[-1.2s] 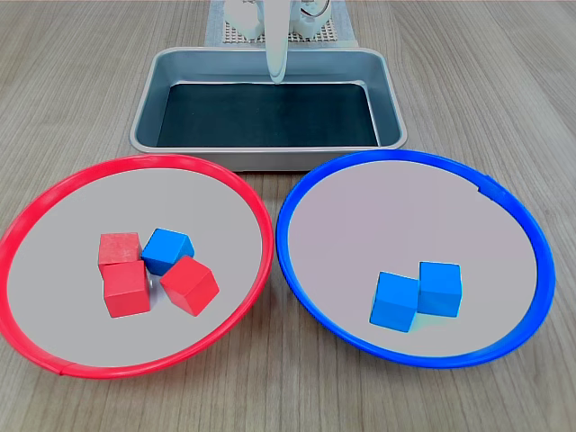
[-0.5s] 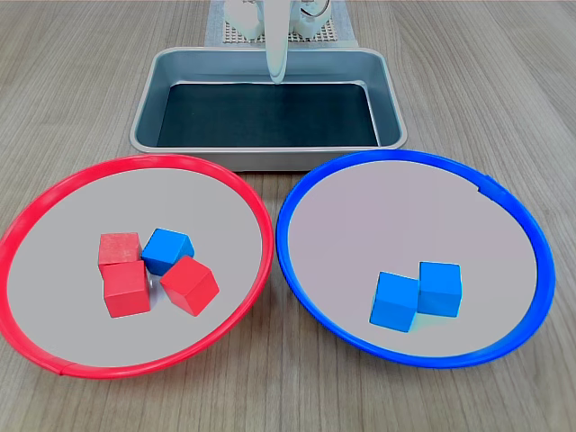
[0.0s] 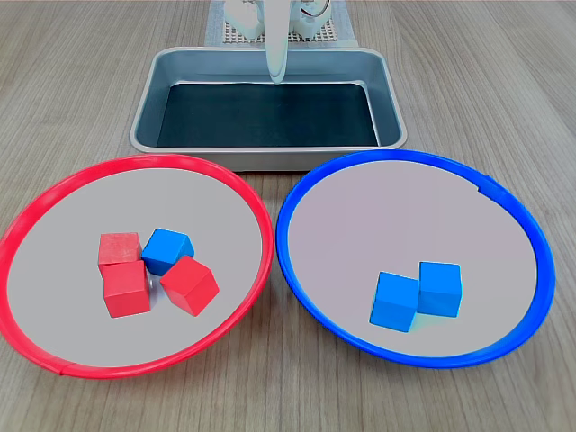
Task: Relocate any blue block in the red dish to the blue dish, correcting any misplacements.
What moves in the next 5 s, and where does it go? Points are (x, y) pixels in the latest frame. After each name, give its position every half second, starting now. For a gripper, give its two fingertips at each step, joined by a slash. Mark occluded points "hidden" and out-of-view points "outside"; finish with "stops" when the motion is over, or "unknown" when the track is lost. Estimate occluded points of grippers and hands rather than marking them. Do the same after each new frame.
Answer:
blue cube: (167, 251) (167, 251) (167, 251) (167, 251) (167, 251) (167, 251) (167, 251) (167, 251) (168, 252) (167, 252) (196, 242)
red cube: (126, 289) (126, 289) (126, 289) (126, 289) (126, 289) (126, 289) (126, 289) (126, 289) (123, 290) (117, 293) (115, 294)
white robot gripper: (276, 78)/(278, 83) (276, 78)/(278, 83) (274, 67)/(276, 72) (240, 35)/(246, 41) (120, 105)/(138, 109) (109, 212)/(144, 198) (133, 242)/(165, 219) (147, 256)/(178, 229) (145, 271)/(178, 234) (144, 277)/(175, 239) (176, 267)/(202, 232)

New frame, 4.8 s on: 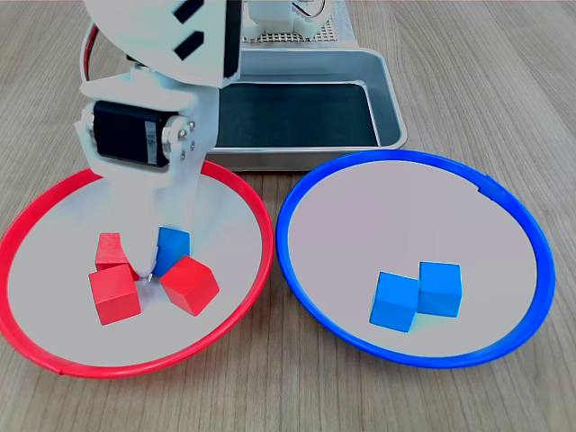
blue cube: (166, 251) (241, 228) (317, 205) (392, 182) (387, 211) (382, 240) (378, 263) stops
white robot gripper: (144, 276)/(173, 240) (224, 254)/(247, 221) (303, 231)/(320, 201) (383, 209)/(394, 181) (376, 226)/(393, 195) (370, 243)/(391, 210) (356, 240)/(379, 208) (312, 155)/(325, 140) (267, 70)/(272, 72) (260, 66)/(263, 71) (262, 78)/(265, 84)

